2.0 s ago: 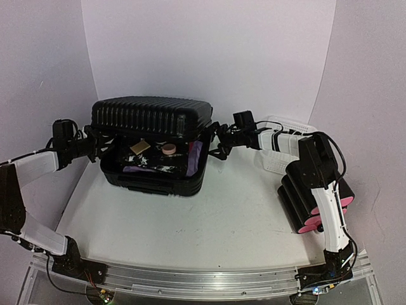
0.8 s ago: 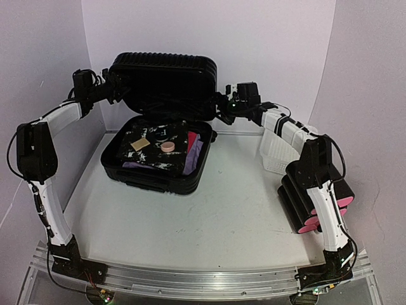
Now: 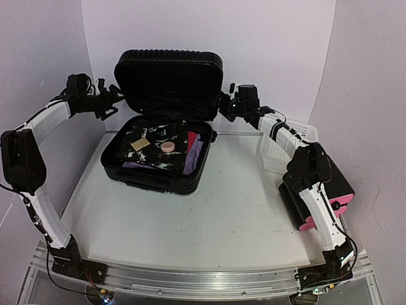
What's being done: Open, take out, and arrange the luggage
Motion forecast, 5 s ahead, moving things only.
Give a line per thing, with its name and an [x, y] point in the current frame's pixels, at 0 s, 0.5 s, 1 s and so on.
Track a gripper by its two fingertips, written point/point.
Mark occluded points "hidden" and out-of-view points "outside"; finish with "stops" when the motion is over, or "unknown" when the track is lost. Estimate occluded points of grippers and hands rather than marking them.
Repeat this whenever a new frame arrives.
tan square box: [140, 144] [140, 144] [140, 148] [139, 153] [138, 155] [138, 155] [138, 155] [138, 155] [138, 155] [138, 155] hidden
robot's left gripper: [117, 109]/[127, 96] [93, 161]/[111, 153] [99, 174]/[108, 169] [95, 191]/[110, 182] [118, 137]/[130, 133] [136, 77]/[147, 72] [131, 67]/[143, 62] [131, 76]/[146, 69] [128, 118]/[141, 107] [131, 151]/[143, 141] [140, 161]/[151, 152]
robot's right gripper: [208, 99]/[221, 110] [208, 100]/[221, 111] [207, 101]/[220, 111] [207, 101]/[221, 111] [204, 102]/[218, 112] [202, 105]/[218, 114] [218, 123]/[239, 128] [262, 171]/[285, 166] [305, 171]/[331, 164] [325, 157]/[345, 171] [328, 161]/[345, 177]

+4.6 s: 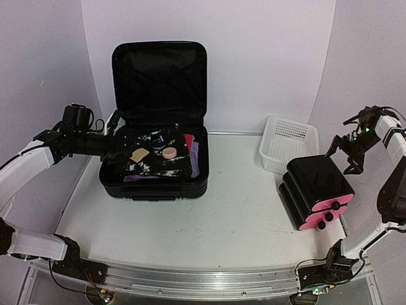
black and pink drawer organizer: [315, 191] [308, 193] [300, 194] [269, 194] [258, 196] [247, 190] [244, 188] stops
robot's left gripper: [132, 154]/[143, 144] [142, 162]/[153, 153] [174, 175]/[188, 169] [213, 181]/[228, 175] [229, 184]/[242, 177] [226, 159]/[236, 152] [212, 149]/[227, 145] [193, 169]/[207, 177] [227, 208]/[245, 218] [234, 203]/[247, 207] [236, 203]/[243, 206]
robot's right gripper: [326, 157]/[345, 172] [328, 162]/[345, 178] [316, 169]/[330, 188] [281, 168]/[297, 188] [269, 170]/[286, 189] [260, 167]/[276, 185] [261, 174]/[283, 182] [269, 179]/[292, 179] [265, 179]/[288, 179] [268, 181]/[291, 183] [268, 182]/[291, 183]

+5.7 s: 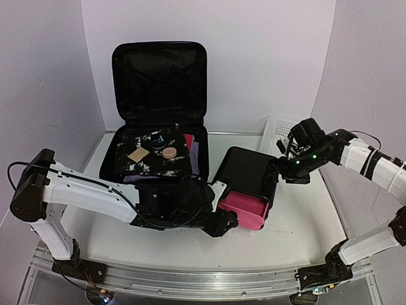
tan square box: [138, 155] [138, 155] hidden [138, 155] [138, 155] [136, 156] [154, 159] [193, 166] [233, 172] [239, 176] [241, 179]
robot's left gripper: [225, 217]/[235, 222] [196, 201]/[215, 222] [146, 149]/[169, 155] [127, 156]/[147, 158] [130, 151]/[147, 155] [135, 153]/[146, 156] [130, 147]/[143, 150] [178, 142]/[193, 143] [223, 170]/[244, 176] [230, 178]/[252, 185] [229, 179]/[250, 185]

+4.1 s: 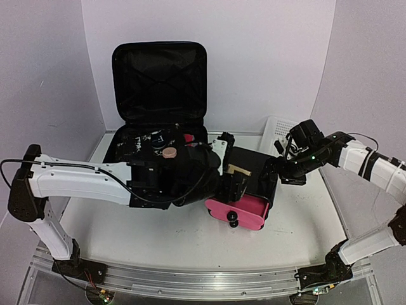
tan square box: [238, 173] [239, 176] [241, 179] [242, 182] hidden hidden [235, 202] [235, 202] [235, 202] hidden hidden
robot's left gripper: [226, 173]/[247, 179] [230, 178]/[252, 185] [228, 179]/[250, 185] [227, 183]/[249, 188] [224, 188]/[246, 193] [220, 186]/[249, 195] [207, 175]/[228, 186] [210, 224]/[210, 224] [218, 209]/[218, 210] [228, 195]/[235, 200] [224, 195]/[239, 208]

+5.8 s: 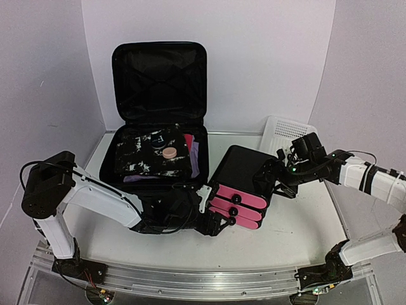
robot's left gripper: [214, 215]/[229, 221] [219, 209]/[234, 212] [225, 208]/[235, 208] [213, 216]/[232, 225] [221, 211]/[235, 223] [225, 205]/[241, 216] [227, 205]/[239, 214] [230, 207]/[237, 213] [226, 214]/[233, 220] [215, 224]/[223, 231] [192, 207]/[212, 229]

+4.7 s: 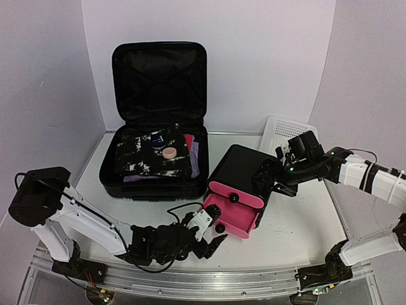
round pink compact: [169, 152] [169, 152] [169, 152] [169, 152] [169, 152] hidden [196, 202] [210, 203] [219, 202] [217, 205] [215, 211]
robot's left gripper: [209, 218]/[226, 235] [154, 164]/[177, 173] [146, 154]/[167, 152] [156, 150]/[176, 150] [162, 153]/[178, 155] [162, 151]/[175, 153] [180, 190]/[192, 199] [210, 201]/[222, 211] [215, 197]/[227, 207] [211, 196]/[227, 208] [198, 188]/[213, 198]
robot's right gripper: [253, 178]/[273, 189] [254, 179]/[274, 188] [254, 179]/[276, 187] [259, 180]/[281, 188] stops

